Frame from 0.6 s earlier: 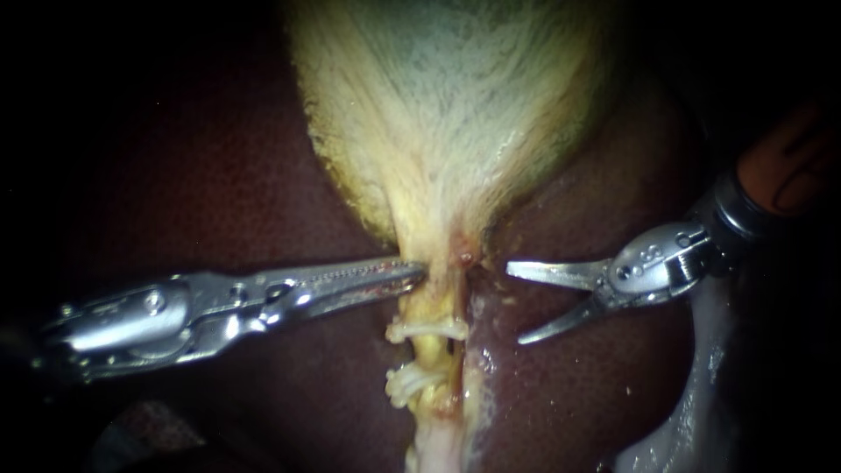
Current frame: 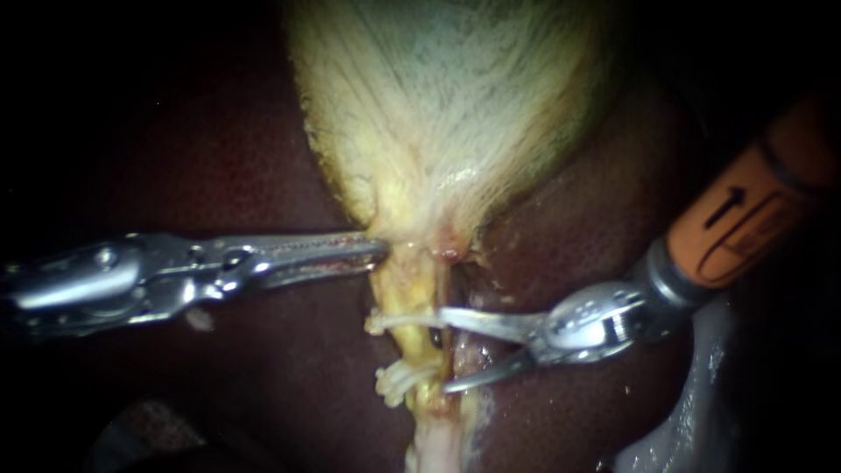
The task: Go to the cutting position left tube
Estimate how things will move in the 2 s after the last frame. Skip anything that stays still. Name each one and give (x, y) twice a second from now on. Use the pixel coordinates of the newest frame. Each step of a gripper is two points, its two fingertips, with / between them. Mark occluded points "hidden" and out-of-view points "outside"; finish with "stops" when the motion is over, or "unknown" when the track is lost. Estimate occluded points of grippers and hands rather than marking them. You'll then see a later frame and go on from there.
white surgical clip: (407, 321) (402, 329) (397, 338) (389, 335) (384, 334)
white surgical clip: (407, 378) (404, 382) (401, 386) (390, 388) (384, 389)
left gripper: (389, 244)/(388, 258) (378, 260)/(377, 273) (368, 276)/(367, 288) (373, 264)/(370, 275) (376, 256)/(372, 268)
right gripper: (438, 314)/(443, 388) (415, 325)/(418, 391) (392, 336)/(393, 394) (353, 350)/(362, 412) (330, 359)/(343, 423)

